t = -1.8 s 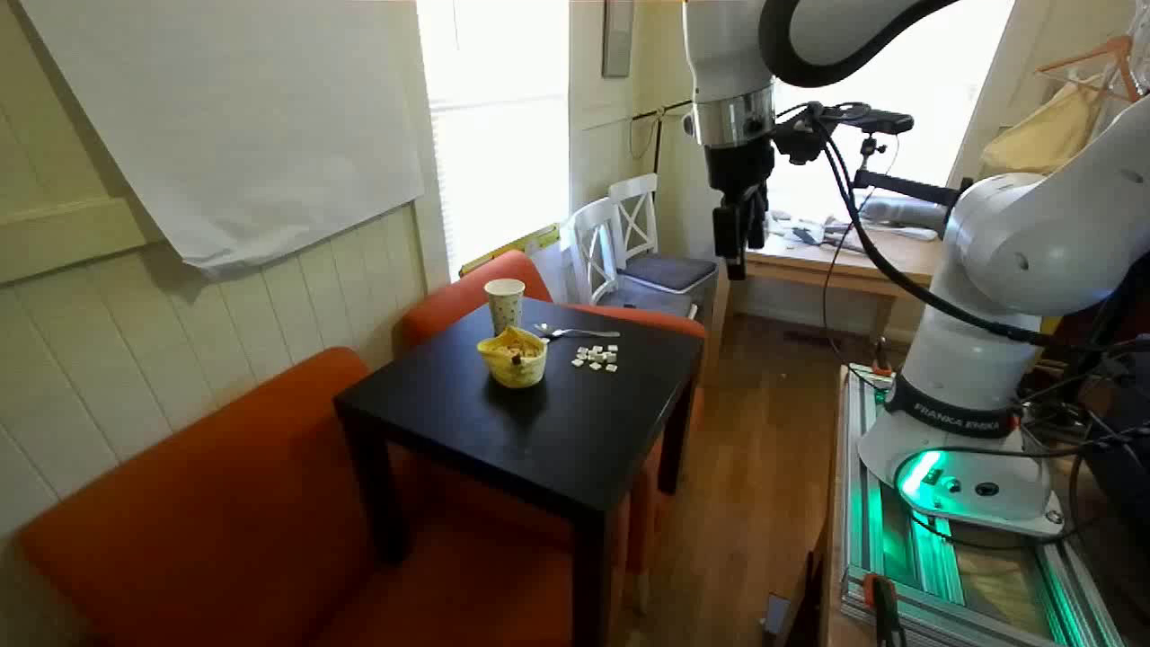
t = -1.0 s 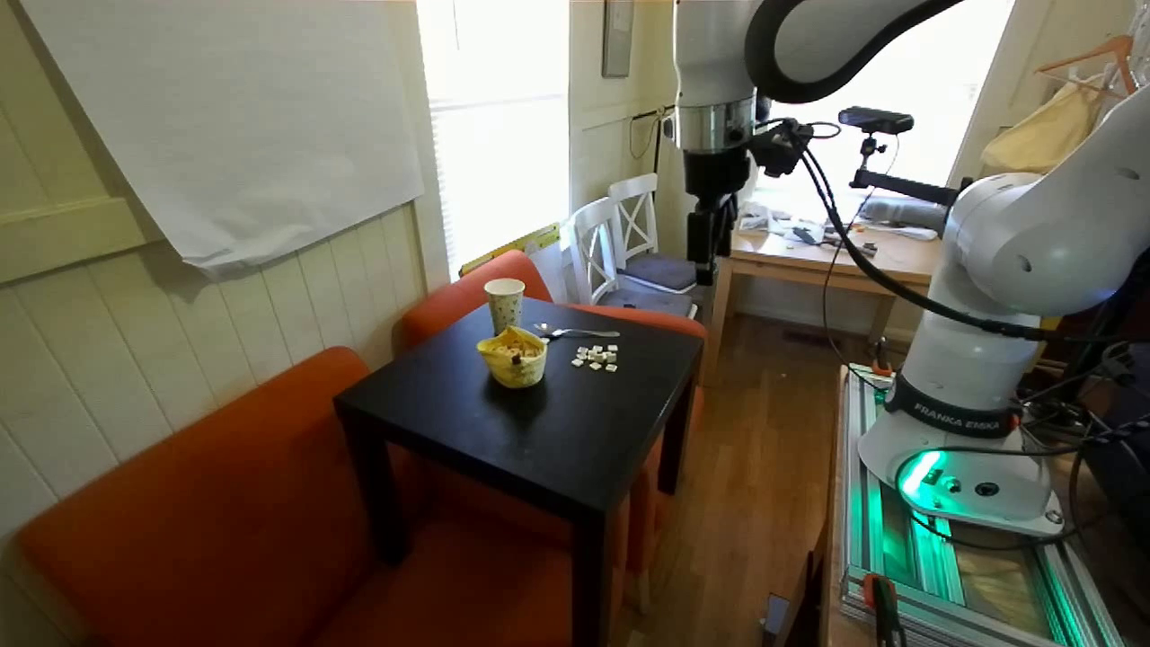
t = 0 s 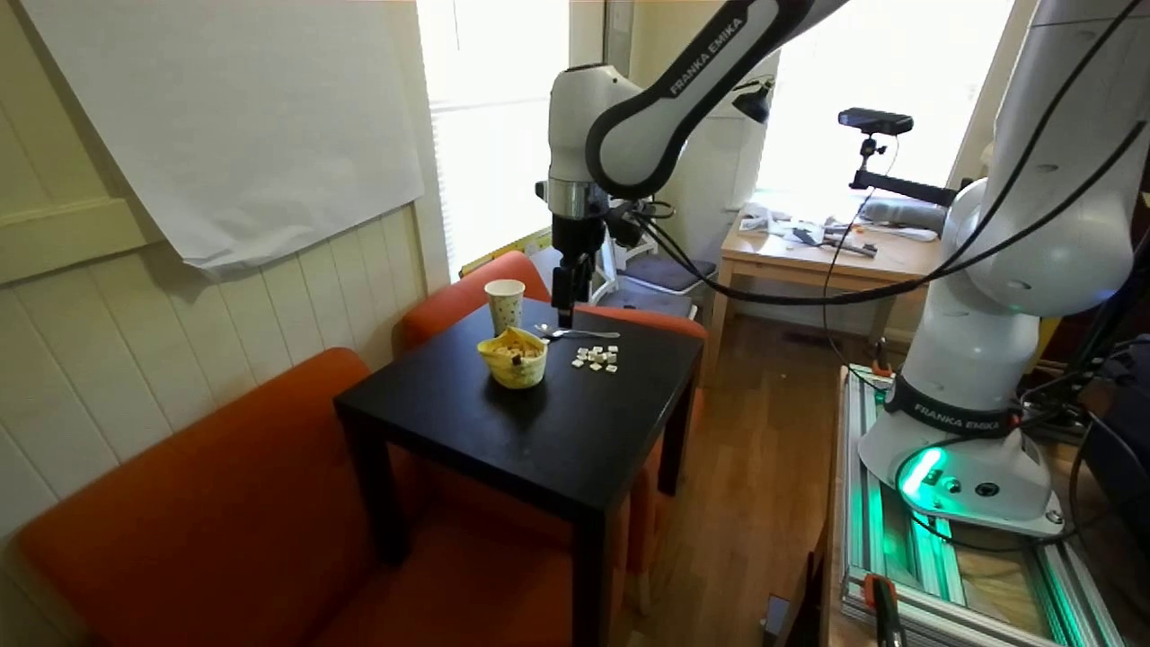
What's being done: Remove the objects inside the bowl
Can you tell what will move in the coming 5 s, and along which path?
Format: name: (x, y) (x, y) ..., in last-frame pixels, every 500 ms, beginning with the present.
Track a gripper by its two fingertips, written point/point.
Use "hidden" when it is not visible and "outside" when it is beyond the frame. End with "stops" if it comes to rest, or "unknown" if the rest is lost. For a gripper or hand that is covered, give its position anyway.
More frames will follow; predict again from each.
gripper: (583, 301)/(568, 325) (552, 310)/(532, 332) (547, 319)/(526, 341) (550, 329)/(527, 350) (525, 335)/(502, 355) (521, 337)/(500, 354) (524, 344)/(504, 362) (522, 351)/(503, 368) (513, 358)/(503, 367) (509, 357)/(504, 363) (512, 345)/(506, 350)

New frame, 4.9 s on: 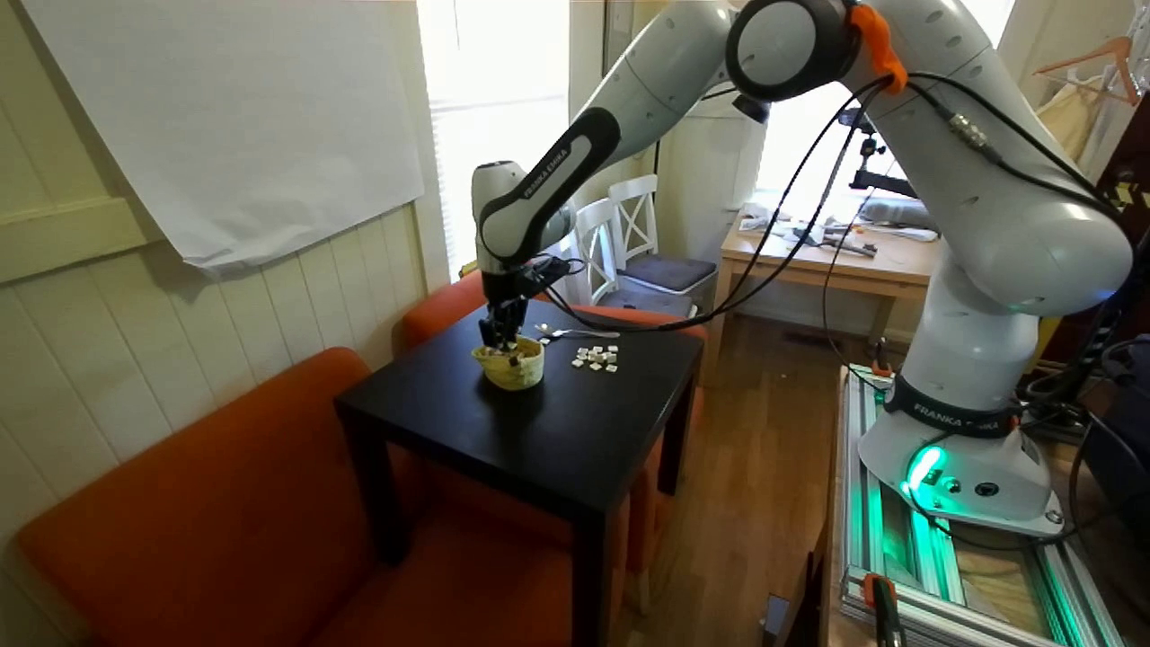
small white tile: (505, 350) (535, 340) (552, 335) (549, 338) stops
gripper: (512, 348)/(506, 353) (530, 326)/(522, 331) (580, 340)/(572, 343) (595, 341)/(571, 350) (554, 320)/(518, 331) (524, 322)/(498, 339) (502, 333)/(491, 354) (502, 344)/(498, 368) (504, 352)/(501, 371) (501, 357)/(499, 366) (501, 352)/(500, 357)

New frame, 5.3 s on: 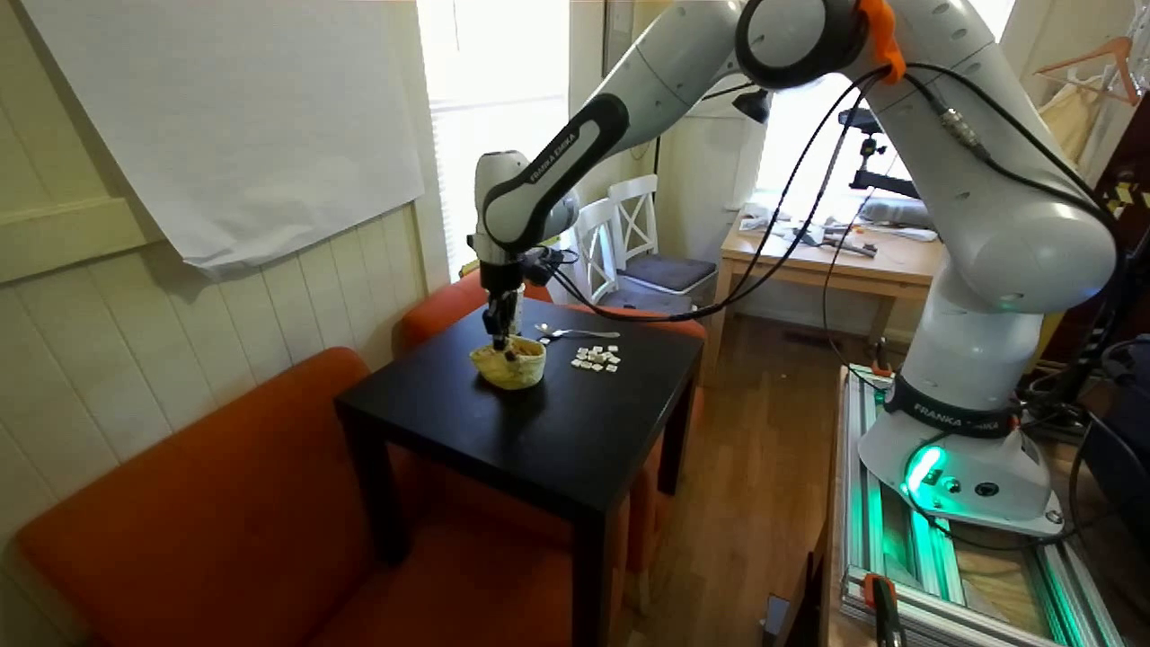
small white tile: (501, 347) (513, 322) (556, 327) (586, 342) stops
gripper: (504, 343)/(501, 348) (517, 321)/(511, 324) (563, 325)/(555, 328) (593, 338)/(580, 343) (600, 331)/(569, 344) (602, 324)/(567, 341) (599, 327)/(563, 341) (608, 325)/(571, 339) (601, 333)/(582, 341) (591, 338)/(591, 338) (592, 337)/(579, 342)

